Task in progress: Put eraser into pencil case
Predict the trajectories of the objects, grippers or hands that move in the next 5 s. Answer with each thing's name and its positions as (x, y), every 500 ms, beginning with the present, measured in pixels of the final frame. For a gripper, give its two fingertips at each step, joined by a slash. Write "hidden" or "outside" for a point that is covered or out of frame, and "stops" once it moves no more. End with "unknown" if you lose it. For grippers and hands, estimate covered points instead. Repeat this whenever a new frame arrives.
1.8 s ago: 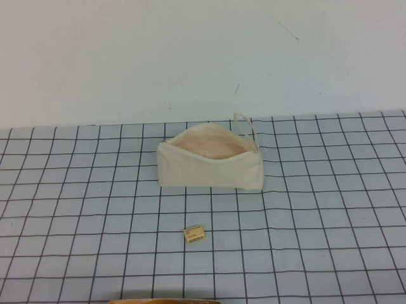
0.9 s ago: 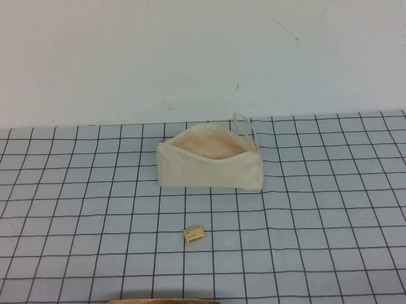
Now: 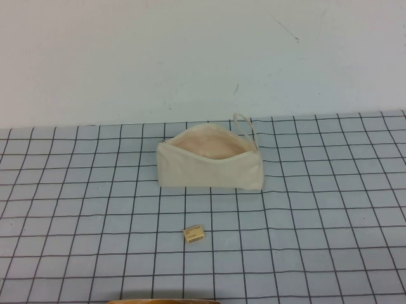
robot's right gripper: outside outside (380, 232)/(380, 232) (274, 250)/(274, 250) (246, 261)/(253, 250) (230, 271)/(254, 244) (195, 258)/(219, 234) (176, 241)/(200, 221) (181, 240)/(204, 224) (186, 242)/(201, 231) (181, 249)/(203, 235)

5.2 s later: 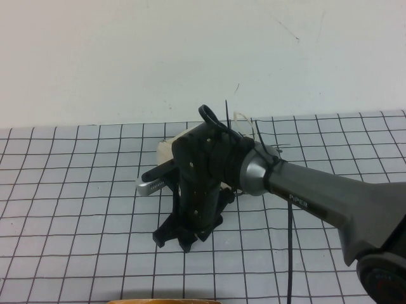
robot's right gripper: (185, 246)/(199, 237) (184, 224)/(184, 224) (161, 219)/(181, 200) (167, 230)/(184, 214) (169, 173)/(182, 161) (205, 146)/(220, 133) (203, 95)/(207, 92) outside (312, 112)/(312, 111) (352, 189)/(352, 189) outside

